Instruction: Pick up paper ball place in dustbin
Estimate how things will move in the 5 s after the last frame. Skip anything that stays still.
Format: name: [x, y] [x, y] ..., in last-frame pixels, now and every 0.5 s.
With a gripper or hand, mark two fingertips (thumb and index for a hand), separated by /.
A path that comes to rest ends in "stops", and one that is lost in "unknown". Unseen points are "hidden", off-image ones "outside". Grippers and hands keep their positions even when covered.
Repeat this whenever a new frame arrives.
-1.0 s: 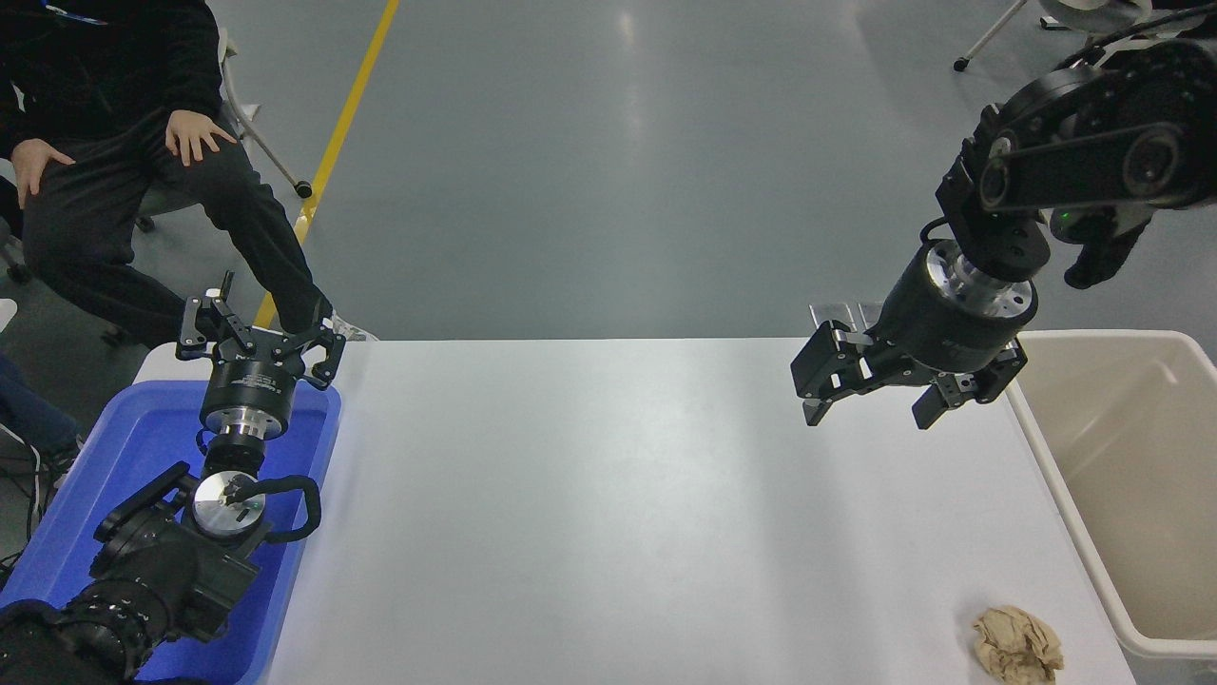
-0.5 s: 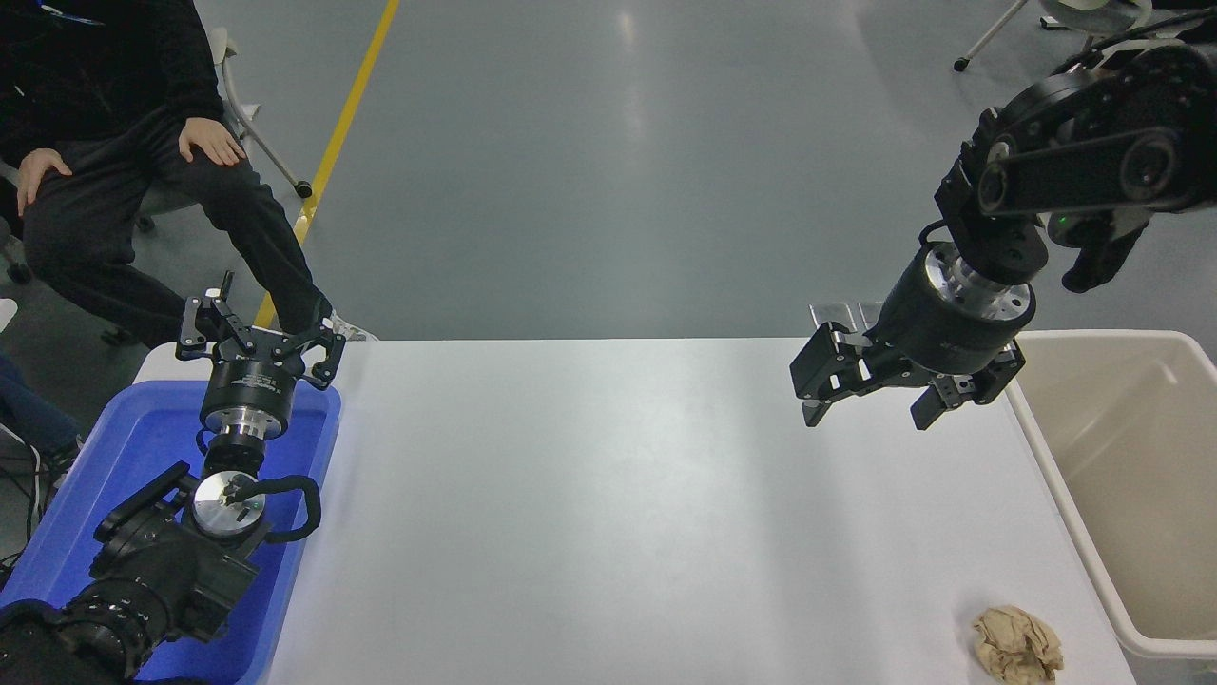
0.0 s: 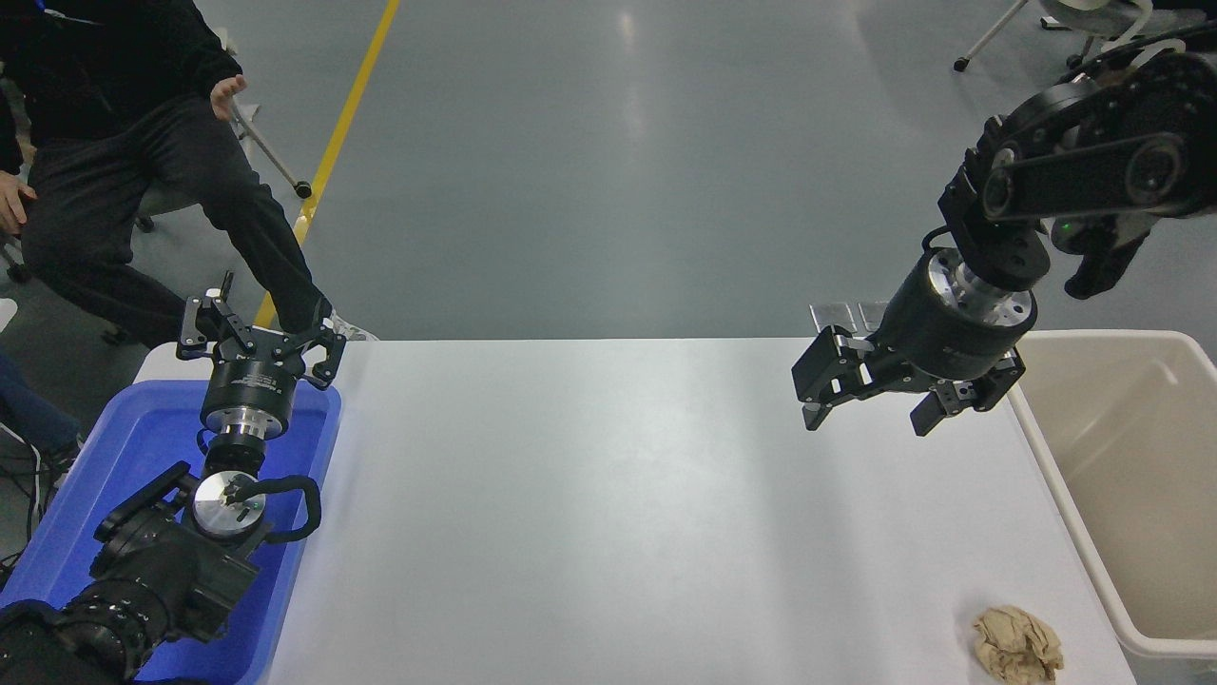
crumpled brown paper ball: [1017, 645] [1017, 645] [1017, 645] [1017, 645] [1017, 645] [1017, 645] [1016, 644] [1014, 642] [1031, 619] [1116, 549] [1182, 448]
human hand on the left: [36, 196]/[25, 223] outside outside outside [110, 183]/[101, 202] [105, 167]/[106, 187] [105, 164]/[106, 186] [105, 164]/[106, 186] [105, 164]/[106, 186] [100, 161]/[97, 186] [86, 140]/[92, 169]
human hand on the right: [219, 114]/[234, 108] [239, 20]/[281, 24] [242, 49]/[276, 47] [257, 11]/[280, 2] outside [162, 162]/[177, 179] [135, 175]/[148, 181] [136, 175]/[148, 181] [137, 175]/[148, 181] [116, 163]/[129, 180] [92, 145]/[93, 165]
robot's right gripper: [817, 420]/[916, 425] [888, 415]/[986, 427] [997, 475]/[1094, 497] [1028, 566]/[1120, 585] [999, 615]/[1082, 631] [975, 625]/[1054, 637] [979, 631]/[1035, 638] [1011, 642]/[1011, 642] [1009, 624]/[1009, 624] [1113, 564]/[1113, 564] [1180, 430]/[1180, 430]

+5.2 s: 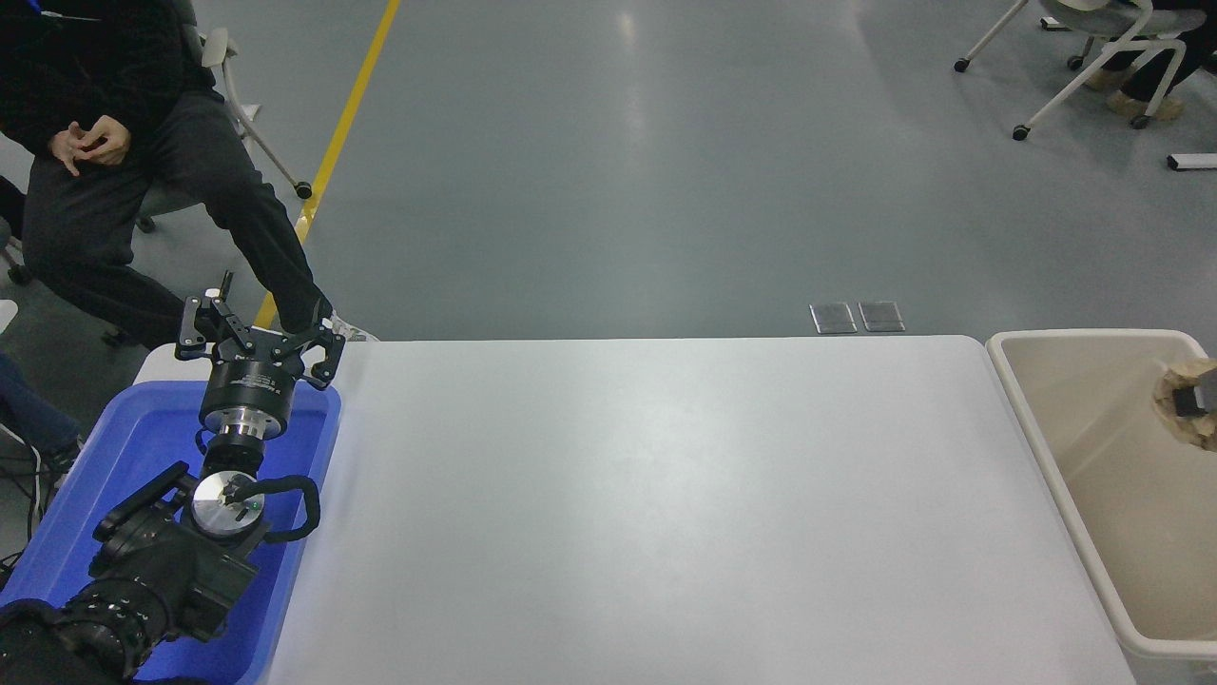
crumpled brown paper ball: [1194, 403] hidden hidden [1215, 388] [1201, 431] [1177, 505] [1124, 518] hidden hidden hidden hidden
human hand on the left: [78, 126]/[93, 156] [78, 111]/[93, 145] [80, 111]/[97, 143] [82, 111]/[100, 143] [91, 129]/[101, 157] [104, 160]/[103, 182] [106, 160]/[107, 183] [110, 162]/[116, 183] stops
human hand on the right: [84, 139]/[76, 156] [78, 133]/[70, 150] [81, 132]/[73, 149] [80, 130]/[71, 147] outside outside [12, 94]/[7, 101] [21, 150]/[34, 156] stops
robot's right gripper: [1194, 388]/[1194, 388] outside outside outside [1203, 434]/[1203, 434] [1193, 468]/[1186, 531] [1185, 443]/[1176, 517] [1134, 349]/[1114, 420] [1013, 242]/[967, 311] [902, 259]/[843, 315] [899, 298]/[833, 343]

